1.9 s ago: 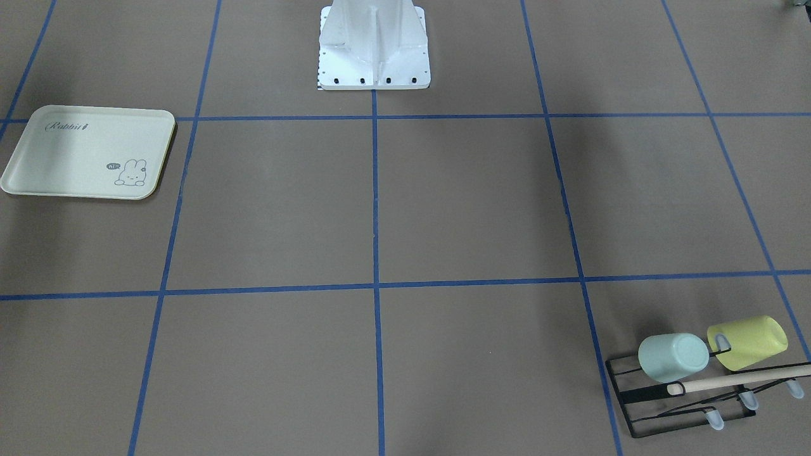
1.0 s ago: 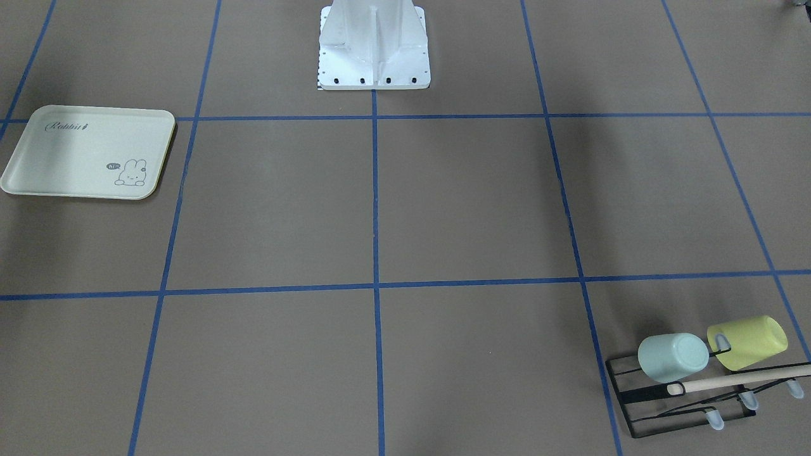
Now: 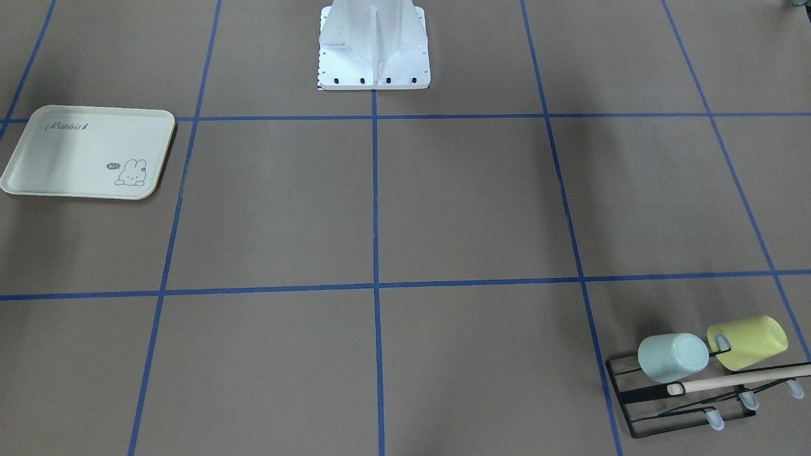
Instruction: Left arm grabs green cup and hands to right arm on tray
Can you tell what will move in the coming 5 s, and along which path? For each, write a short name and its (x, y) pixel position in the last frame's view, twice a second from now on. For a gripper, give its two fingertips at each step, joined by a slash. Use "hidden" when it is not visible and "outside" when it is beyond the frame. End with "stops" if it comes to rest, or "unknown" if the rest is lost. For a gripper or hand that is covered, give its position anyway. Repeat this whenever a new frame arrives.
robot's left gripper: outside outside/(803, 161) outside/(765, 194) (792, 246)/(737, 237) (785, 289)/(727, 282) (731, 307)/(674, 304) (699, 314)/(644, 315) (696, 323)/(641, 325) (701, 328)/(646, 330) (702, 333)/(647, 336) (703, 338)/(647, 341)

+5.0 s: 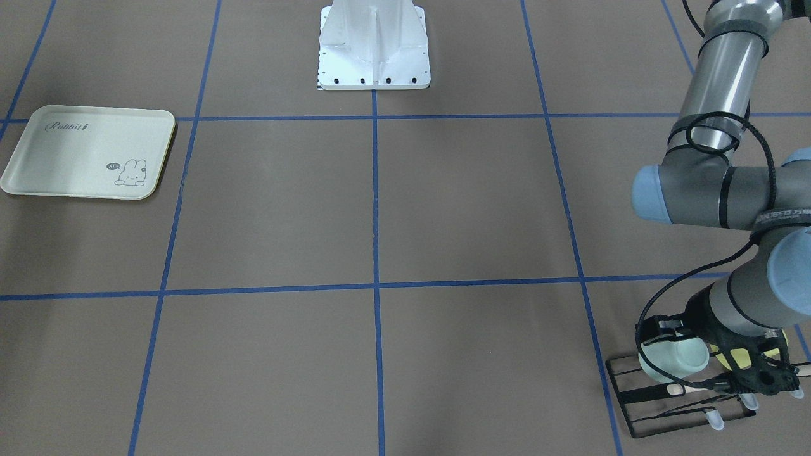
pale green cup: (673, 356) (673, 356) (673, 356) (683, 353) (696, 349) (698, 325) (645, 258) (493, 190) (436, 166) (383, 141) (351, 112)
robot's left gripper: (702, 337)/(647, 340) (703, 342)/(649, 345) (706, 345)/(653, 348) (706, 349)/(657, 351) (717, 354)/(676, 356) (742, 318)/(696, 320) (684, 241)/(640, 244) (512, 173)/(474, 173) (427, 145)/(394, 136) (402, 137)/(377, 120) (371, 109)/(355, 95)
robot's right gripper: outside outside outside outside outside outside outside outside (78, 199)/(33, 221) (164, 167)/(134, 189) (225, 123)/(202, 154)

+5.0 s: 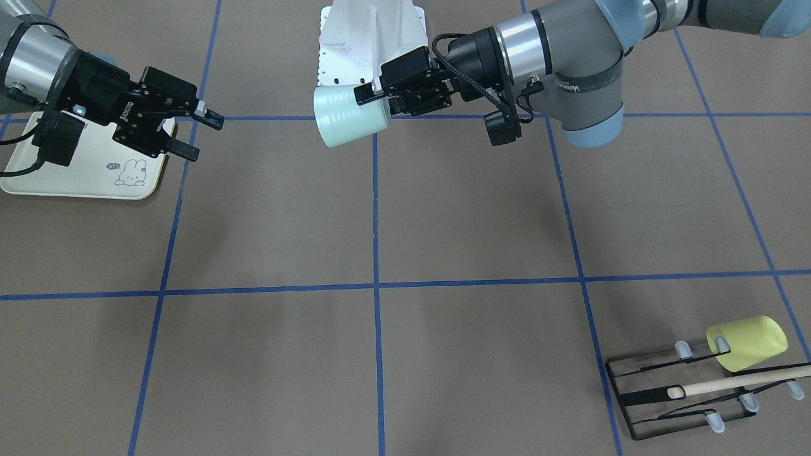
pale green cup: (351, 114) (356, 94) (359, 74) (353, 59) (347, 44) (344, 43) (341, 40) (338, 37) (335, 38) (331, 37) (324, 30)
robot's left gripper: (372, 113)/(356, 98) (373, 77)/(365, 68) (376, 62)/(371, 56) (372, 51)/(368, 46) (362, 41)/(358, 36) (360, 40)/(355, 35) (357, 37)/(353, 33) (355, 34)/(350, 30) (351, 35)/(345, 31) (346, 35)/(339, 33) (344, 32)/(337, 30)
robot's right gripper: (222, 127)/(198, 157) (258, 83)/(248, 120) (280, 52)/(284, 90) (292, 43)/(300, 81) (305, 44)/(313, 82) (307, 46)/(315, 84) (308, 47)/(316, 84) (309, 47)/(317, 85) (311, 41)/(319, 78) (316, 31)/(323, 62) (321, 38)/(324, 52)

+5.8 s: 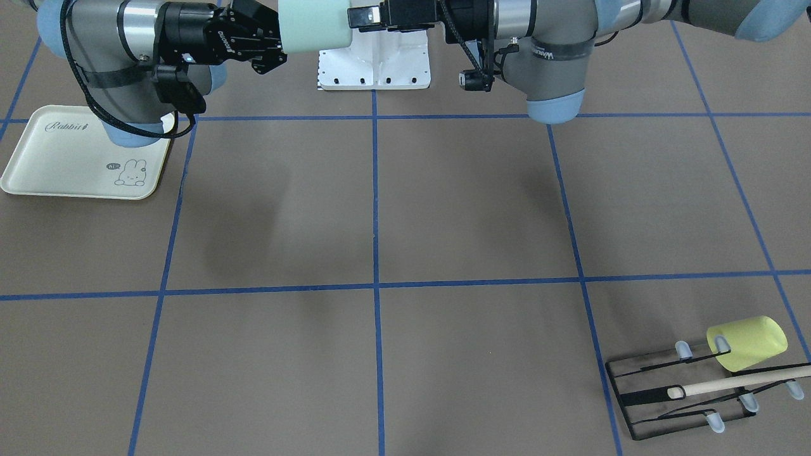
pale green cup: (314, 20) (283, 34) (232, 80) (178, 129) (125, 167) (78, 136) (68, 132) (69, 136) stops
robot's left gripper: (357, 25)/(348, 19) (401, 47)/(398, 39) (440, 98)/(434, 87) (471, 153)/(454, 146) (495, 185)/(471, 182) (500, 192)/(476, 190) (499, 192)/(474, 189) (497, 190)/(472, 189) (497, 186)/(471, 185) (507, 190)/(481, 189) (569, 205)/(537, 197)
robot's right gripper: (317, 40)/(317, 42) (288, 52)/(288, 54) (228, 109)/(228, 110) (167, 166)/(166, 167) (113, 173)/(111, 173) (59, 137)/(57, 137) (41, 137)/(39, 137) (55, 142)/(53, 142) (60, 142)/(56, 142) (66, 136)/(35, 140) (21, 138)/outside

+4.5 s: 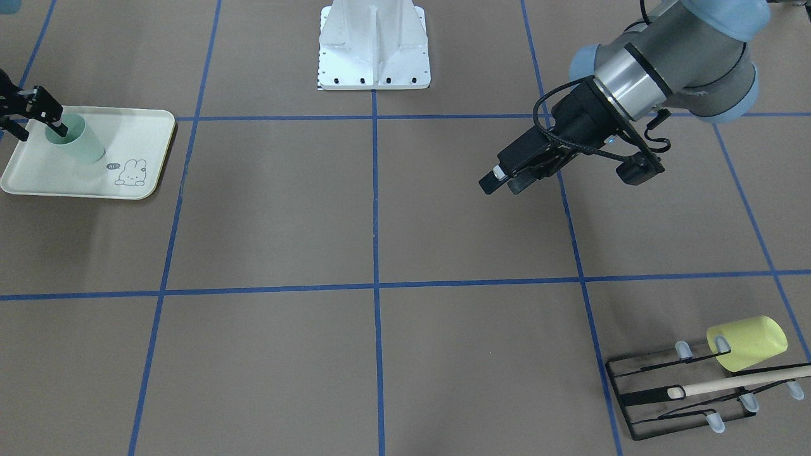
robot's left gripper: (509, 191)/(484, 189) (580, 208)/(546, 199) (737, 235)/(686, 225) outside/(798, 205) outside outside outside outside/(810, 143) outside/(810, 143) outside/(809, 141) outside/(806, 133)
robot's right gripper: (63, 135)/(30, 139) (18, 140)/outside outside outside outside outside outside outside outside outside outside

